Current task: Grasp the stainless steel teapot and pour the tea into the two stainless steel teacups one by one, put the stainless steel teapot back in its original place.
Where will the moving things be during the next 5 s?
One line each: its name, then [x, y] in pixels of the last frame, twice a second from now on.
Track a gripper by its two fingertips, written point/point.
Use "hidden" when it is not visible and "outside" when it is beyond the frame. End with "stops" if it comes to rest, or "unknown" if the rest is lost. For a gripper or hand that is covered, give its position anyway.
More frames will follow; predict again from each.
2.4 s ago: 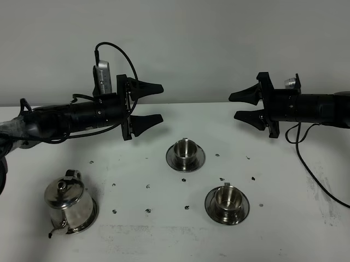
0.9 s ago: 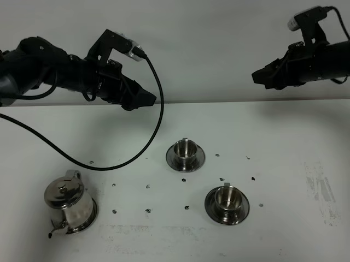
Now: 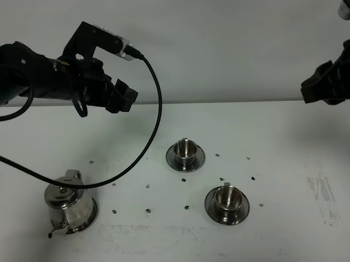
left gripper: [130, 105]/[137, 94] [129, 107]/[136, 96] [125, 115]/[133, 103] [123, 116]/[130, 104] [114, 115]/[120, 104] [106, 115]/[112, 105] [106, 118]/[112, 110] [105, 112]/[109, 103] [99, 130]/[107, 115] [104, 156]/[113, 141] [98, 169]/[109, 155]

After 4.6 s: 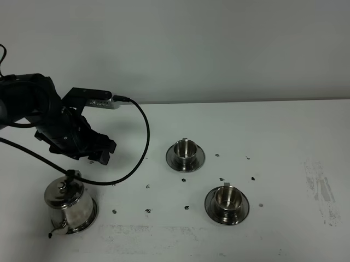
stainless steel teapot: [69, 203] [69, 203] [69, 203] [69, 204] [66, 205] [66, 206] [64, 207] stops
steel teapot saucer: [74, 214] [74, 214] [74, 214] [74, 214] [72, 215] [71, 216] [69, 218] stops
left gripper: [106, 162]/[115, 147] [96, 170]/[107, 156] [87, 171]/[100, 158] [79, 173]/[93, 160] [73, 176]/[87, 165] [63, 176]/[78, 163] [56, 182]/[72, 169] [50, 185]/[67, 172] [37, 182]/[52, 168] [18, 171]/[24, 163] [37, 175]/[45, 164]

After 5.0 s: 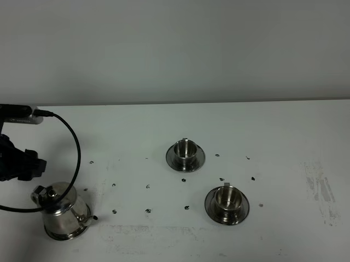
stainless steel teapot: [62, 210] [62, 210] [62, 214] [60, 218] stops
steel teapot saucer: [68, 219] [67, 220] [66, 223] [65, 227] stops
left gripper: [37, 175]/[45, 164] [45, 187]/[51, 172] [48, 206]/[50, 182] [36, 214]/[42, 192] [14, 212]/[22, 195] [16, 217]/[33, 203] [17, 232]/[32, 218] [22, 240]/[34, 224] [28, 245]/[40, 228] [29, 247]/[41, 230] [31, 247]/[42, 230]

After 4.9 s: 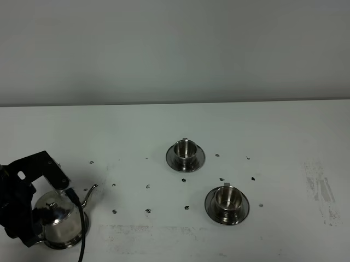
stainless steel teapot: [59, 219] [59, 219] [59, 219] [59, 219] [60, 218] [63, 214] [63, 206] [94, 180] [143, 161] [162, 163] [171, 171]
left gripper: [30, 246]/[42, 229] [33, 250]/[43, 231] [35, 252]/[44, 232] [38, 250]/[45, 232] [40, 250]/[45, 234] [42, 247]/[46, 235] [41, 240]/[45, 229] [70, 210]/[74, 200] [118, 178]/[120, 172] [138, 171]/[139, 166] [148, 171]/[149, 167]

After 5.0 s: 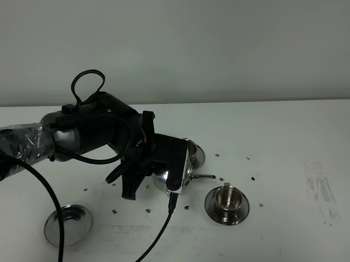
stainless steel teapot: [171, 171] [183, 167] [181, 169] [182, 167] [183, 164] [185, 162] [187, 161] stops
left gripper: [148, 171]/[149, 167] [160, 164]/[161, 160] [160, 161]/[161, 157] [163, 154]/[164, 149] [165, 149]/[166, 145] [167, 146]/[169, 142] [170, 145]/[171, 141] stops

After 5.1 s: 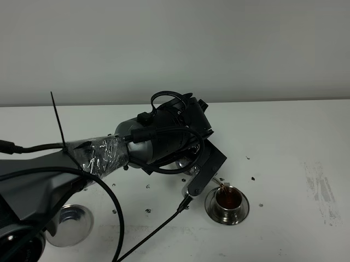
stainless steel teapot: [188, 160] [189, 160] [190, 160] [193, 163] [187, 168] [190, 168] [184, 185] [172, 204] [169, 213] [153, 184] [131, 128]
left gripper: [171, 144]/[172, 140] [172, 144]/[173, 140] [174, 144]/[175, 139] [175, 148]/[176, 144] [167, 157]/[168, 153] [165, 165]/[166, 161] [157, 188]/[158, 183] [146, 210]/[147, 206] [143, 221]/[144, 216] [128, 193]/[129, 188] [106, 137]/[107, 132]

